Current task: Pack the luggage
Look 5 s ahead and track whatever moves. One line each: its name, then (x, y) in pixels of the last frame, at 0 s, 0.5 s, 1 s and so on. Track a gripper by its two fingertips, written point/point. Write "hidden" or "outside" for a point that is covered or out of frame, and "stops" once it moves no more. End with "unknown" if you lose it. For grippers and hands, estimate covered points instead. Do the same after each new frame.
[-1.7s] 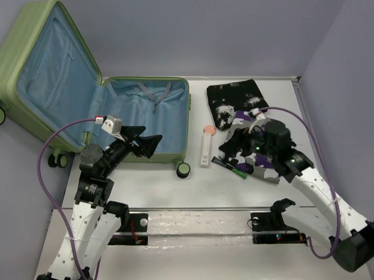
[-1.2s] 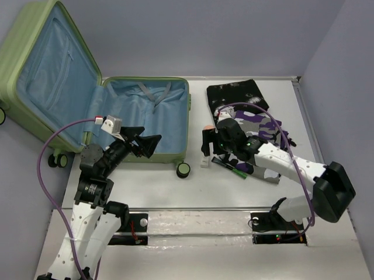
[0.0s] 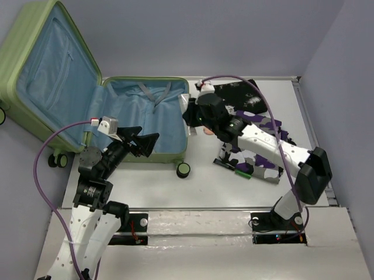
slim white box: (188, 114) (167, 123) (147, 131) (141, 133) stops
round peach powder puff: (209, 130) hidden hidden hidden (161, 106) (110, 146) (110, 143) stops
robot's left gripper: (142, 126)/(158, 132) (142, 127)/(158, 132) (144, 128)/(160, 133) (144, 128)/(160, 133) (148, 128)/(163, 133) (197, 141)/(209, 146) (212, 167)/(223, 167) (217, 162)/(225, 161) (216, 160)/(225, 158) (215, 160)/(225, 158) (212, 164)/(224, 164)
robot's right gripper: (183, 115)/(188, 114) (192, 116)/(203, 115) (206, 131)/(214, 130) (212, 128)/(212, 128) (159, 96)/(174, 92) (229, 113)/(236, 114) (243, 130)/(250, 131) (241, 130)/(248, 131) (239, 131)/(245, 132) (236, 133)/(244, 134) (236, 134)/(245, 135)

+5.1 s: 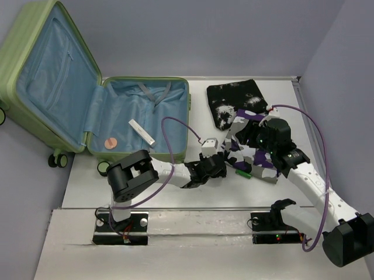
small green tube: (243, 174) (243, 174) (243, 174) (243, 174) (243, 174) (243, 174) (241, 176) (236, 179) (211, 153) (185, 128) (177, 125)
robot's left gripper: (216, 166)/(226, 166) (219, 165)/(220, 165) (173, 117)/(174, 116) (143, 118)/(158, 109) (132, 121)/(150, 119) (127, 127)/(147, 127) (127, 128)/(147, 128) (127, 128)/(147, 128) (128, 128)/(148, 129) (138, 129)/(157, 129) (189, 144)/(205, 148)
robot's right gripper: (236, 134)/(245, 135) (235, 138)/(244, 139) (232, 162)/(238, 163) (235, 167)/(242, 169) (235, 168)/(247, 172) (236, 171)/(247, 171) (234, 174)/(246, 174) (234, 180)/(237, 180) (220, 165)/(223, 165) (166, 117)/(177, 117) (244, 109)/(255, 115)

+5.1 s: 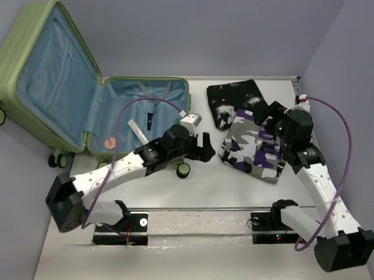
folded purple camouflage garment: (255, 146) (255, 146) (254, 146) (252, 146) (250, 145) (250, 146) (253, 141) (204, 129) (154, 117) stops
robot's left gripper: (197, 146)/(214, 151) (218, 148)/(234, 153) (224, 148)/(232, 150) (225, 151)/(225, 151) (225, 152)/(226, 152) (227, 155)/(227, 155) (235, 147)/(236, 147) (185, 104)/(186, 104) (98, 118)/(114, 105) (133, 111)/(150, 106) (176, 127)/(193, 129)
robot's right gripper: (253, 112)/(265, 119) (259, 124)/(275, 132) (267, 134)/(283, 144) (275, 146)/(289, 160) (270, 146)/(273, 150) (273, 142)/(273, 142) (270, 131)/(270, 132) (226, 100)/(226, 100) (170, 99)/(182, 102) (217, 97)/(231, 102) (250, 112)/(261, 123)

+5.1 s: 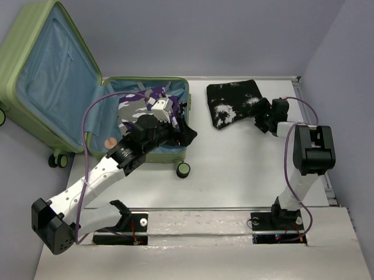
green hard-shell suitcase: (93, 91) (93, 91) (93, 91) (93, 91) (93, 91) (93, 91) (93, 91) (93, 91) (93, 91) (98, 92) (108, 94)
folded black-and-white tie-dye garment: (236, 103) (231, 99) (241, 124) (247, 142) (247, 143) (247, 138) (228, 123) (176, 111) (148, 104) stops
robot's left gripper: (179, 130)/(196, 133) (186, 132)/(203, 135) (205, 126)/(223, 130) (214, 126)/(231, 129) (214, 129)/(228, 128) (224, 123)/(225, 123) (221, 92)/(223, 92) (99, 106)/(114, 93) (80, 125)/(98, 111) (41, 149)/(58, 128) (48, 120)/(48, 120)
robot's right gripper: (247, 111)/(257, 123) (245, 107)/(245, 108) (254, 131)/(255, 132) (261, 148)/(262, 149) (261, 150)/(262, 151) (260, 148)/(260, 149) (243, 131)/(243, 132) (167, 90)/(178, 92) (169, 107)/(183, 106) (191, 112)/(196, 111) (193, 125)/(199, 124)

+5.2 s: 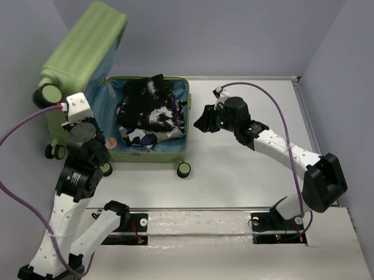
green hard-shell suitcase: (112, 94) (131, 100) (143, 113) (143, 113) (149, 112) (165, 113) (180, 118) (189, 120) (189, 120) (188, 120) (182, 119)
robot's left gripper: (81, 116)/(81, 116) (161, 109)/(178, 123) (133, 67)/(138, 68) (76, 99)/(76, 98) (95, 122)/(95, 122) (126, 125)/(126, 125) (151, 152)/(152, 151) (123, 101)/(141, 93) (123, 76)/(138, 68) (116, 72)/(129, 64) (135, 99)/(147, 94)
robot's right gripper: (193, 124)/(199, 123) (197, 122)/(202, 122) (204, 118)/(204, 118) (206, 121)/(206, 121) (220, 116)/(220, 116) (219, 105)/(219, 105) (210, 83)/(216, 83) (225, 67)/(237, 69) (217, 140)/(217, 140) (227, 153)/(227, 153) (236, 137)/(236, 137)

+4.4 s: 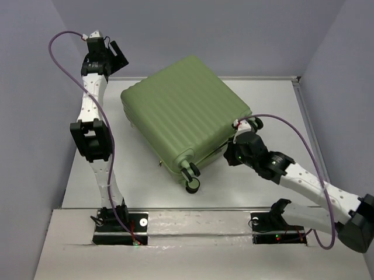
green hard-shell suitcase: (189, 120) (183, 119) (179, 118) (181, 115) (182, 114) (182, 114) (179, 112) (176, 109) stops
robot's left gripper: (113, 70)/(127, 62) (134, 95)/(147, 89) (119, 130)/(131, 123) (135, 152)/(150, 147) (115, 95)/(134, 87) (110, 100)/(122, 90) (120, 114)/(128, 105) (119, 125)/(127, 114) (121, 86)/(133, 80) (209, 169)/(214, 173) (189, 150)/(195, 151)
robot's right gripper: (225, 153)/(225, 153) (236, 139)/(236, 139) (223, 109)/(224, 109) (201, 69)/(213, 74) (226, 70)/(226, 70) (243, 129)/(243, 129) (228, 122)/(228, 122) (221, 108)/(224, 109) (223, 137)/(225, 137) (225, 141)/(225, 141) (224, 141)/(224, 140)

